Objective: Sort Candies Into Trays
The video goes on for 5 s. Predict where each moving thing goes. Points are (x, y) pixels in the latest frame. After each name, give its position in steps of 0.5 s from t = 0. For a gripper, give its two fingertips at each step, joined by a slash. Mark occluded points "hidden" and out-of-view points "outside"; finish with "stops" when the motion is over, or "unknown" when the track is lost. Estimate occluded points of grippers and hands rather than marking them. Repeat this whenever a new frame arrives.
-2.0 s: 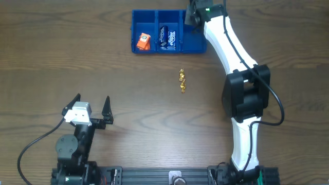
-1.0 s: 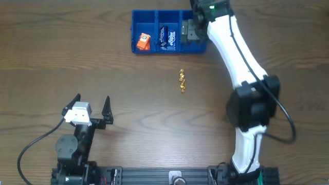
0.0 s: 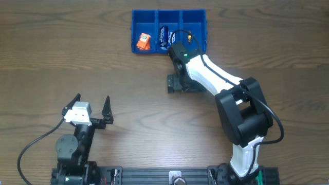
gold wrapped candy: hidden (183, 86) (183, 86) (184, 86) (185, 87) hidden hidden hidden hidden (193, 43) (193, 43)
robot's right gripper: (174, 87)/(197, 87) (175, 83)/(196, 83) (178, 83)/(192, 84) (182, 83)/(188, 84) (184, 84)/(187, 84) (197, 23)/(201, 23) (192, 32)/(202, 32) (185, 32)/(209, 32) (184, 40)/(210, 41) (173, 70)/(196, 70) (179, 73)/(191, 73)

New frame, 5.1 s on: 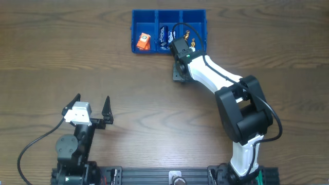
robot's right gripper: (181, 73)/(189, 73) (184, 73)/(187, 73) (189, 14)/(193, 14) (196, 22)/(200, 22) (184, 23)/(209, 24) (200, 10)/(228, 12) (253, 33)/(288, 42) (250, 79)/(279, 87) (236, 89)/(264, 92) (230, 92)/(258, 93) (229, 92)/(257, 93)

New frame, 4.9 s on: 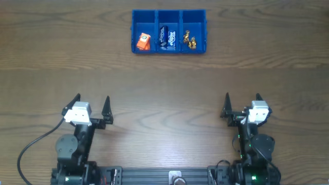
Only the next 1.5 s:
robot's right gripper: (229, 92)/(257, 93) (240, 91)/(268, 95) (237, 91)/(265, 94) (237, 91)/(265, 94)

